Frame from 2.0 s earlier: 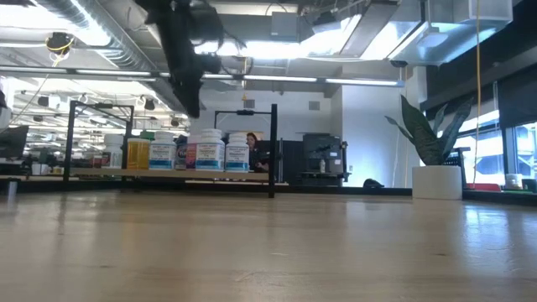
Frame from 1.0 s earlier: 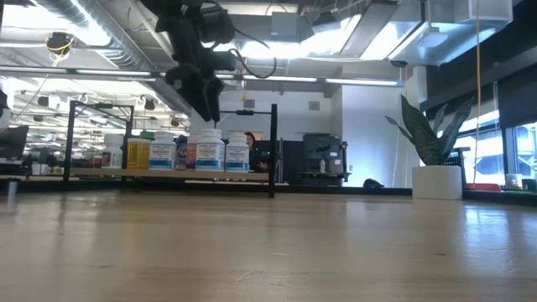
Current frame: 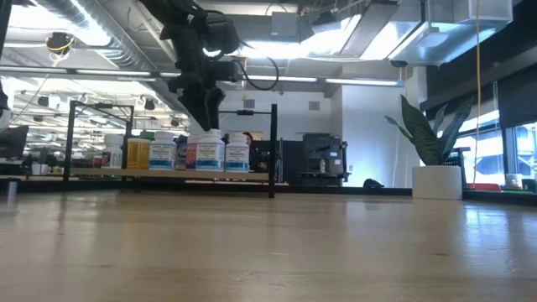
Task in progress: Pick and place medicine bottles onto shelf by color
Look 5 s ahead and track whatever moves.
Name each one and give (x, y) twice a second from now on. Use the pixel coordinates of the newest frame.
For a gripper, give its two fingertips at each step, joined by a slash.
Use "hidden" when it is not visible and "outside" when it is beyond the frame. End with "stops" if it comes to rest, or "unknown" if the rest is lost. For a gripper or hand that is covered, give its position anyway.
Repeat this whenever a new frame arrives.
white medicine bottle with blue label: (211, 151) (211, 151) (211, 151) (212, 151) (218, 149) (225, 147) (231, 147) (231, 150) (234, 151) stops
robot's left gripper: (217, 132)/(209, 132) (219, 139)/(211, 139) (219, 139)/(212, 139) (219, 139)/(213, 139) (227, 136)/(222, 136) (236, 132)/(233, 133) (234, 132)/(233, 133) (237, 139)/(236, 141) (239, 139)/(238, 140) stops

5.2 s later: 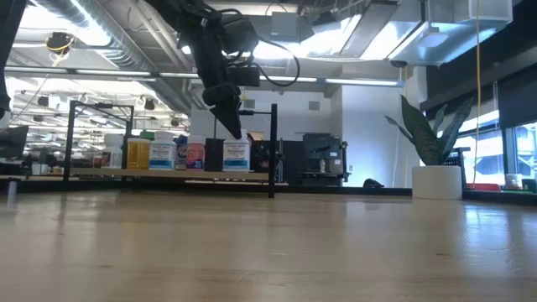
robot's left gripper: (241, 138)/(240, 139) (241, 138)/(239, 140) (241, 135)/(240, 138) (244, 132)/(242, 135) (249, 112)/(248, 114) (226, 57)/(227, 52) (165, 18)/(165, 9) outside outside outside outside
robot's right gripper: outside/(280, 1) outside/(280, 1) outside/(280, 1) outside/(280, 1) outside/(280, 1) outside/(280, 1) outside outside outside outside outside

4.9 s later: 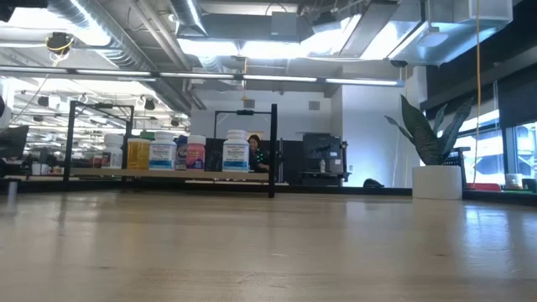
robot's left gripper: (49, 2)/(49, 2) outside (107, 1)/(107, 1) (126, 22)/(126, 22) (138, 42)/(138, 42) (147, 72)/(147, 72) stops
robot's right gripper: outside outside outside outside outside outside (434, 56)/(434, 56) (432, 75)/(431, 76) stops

